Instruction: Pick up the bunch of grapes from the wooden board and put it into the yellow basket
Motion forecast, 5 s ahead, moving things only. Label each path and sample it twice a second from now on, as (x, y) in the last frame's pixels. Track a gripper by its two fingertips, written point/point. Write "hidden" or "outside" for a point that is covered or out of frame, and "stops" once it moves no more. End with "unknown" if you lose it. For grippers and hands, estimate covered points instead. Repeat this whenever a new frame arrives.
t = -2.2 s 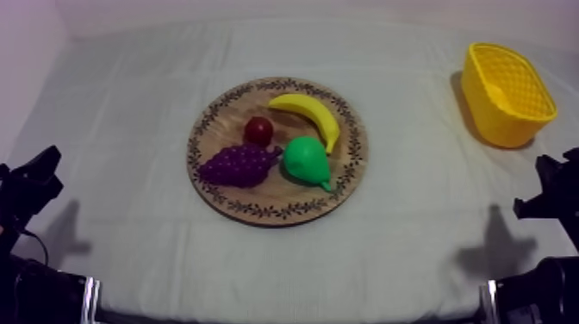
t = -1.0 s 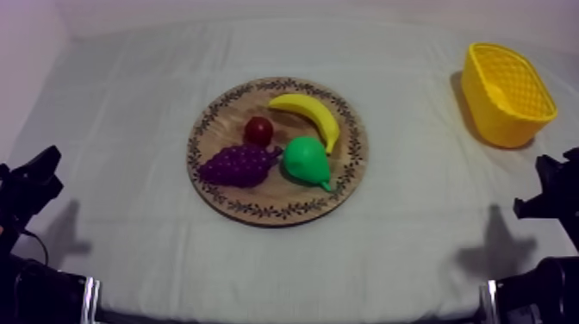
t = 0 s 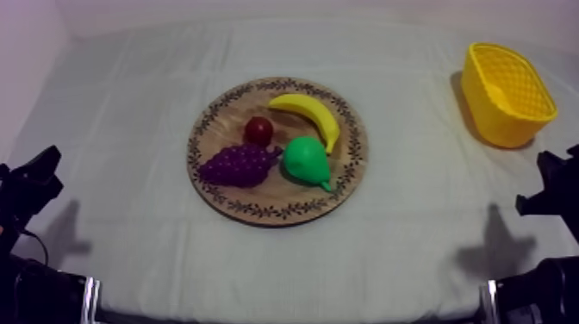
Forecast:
robot's right gripper: (547, 160)/(547, 160) (555, 120)/(555, 120) (536, 36)/(537, 36) outside outside (256, 51)/(256, 50) (244, 112)/(244, 111) (235, 118)/(245, 88) (234, 140)/(250, 73) (236, 162)/(246, 99) (237, 182)/(244, 124)

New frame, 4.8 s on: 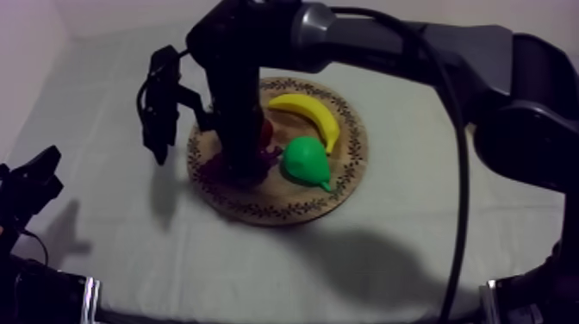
purple bunch of grapes: (239, 166) (238, 167) (242, 159) (274, 99) (311, 40) hidden (537, 28) (531, 44) (521, 70) (511, 96) (508, 106)
robot's right gripper: (237, 175)/(245, 115) (235, 189)/(241, 133) (236, 176)/(242, 138) (257, 131)/(265, 91) (341, 26)/outside outside outside (509, 49)/(539, 48) (495, 72)/(528, 71) (509, 51)/(550, 51) (555, 30)/outside

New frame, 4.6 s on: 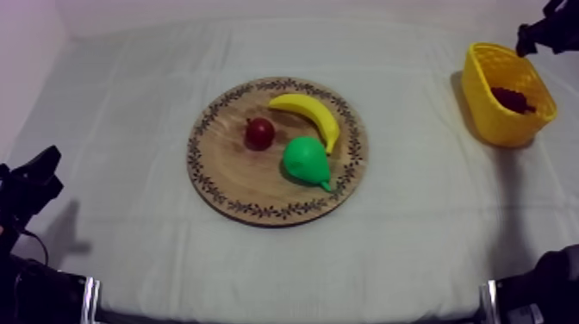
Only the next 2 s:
robot's right gripper: (518, 44)/(559, 45) (559, 36)/outside (564, 87)/outside (553, 136)/(570, 133) (542, 154)/(544, 154)

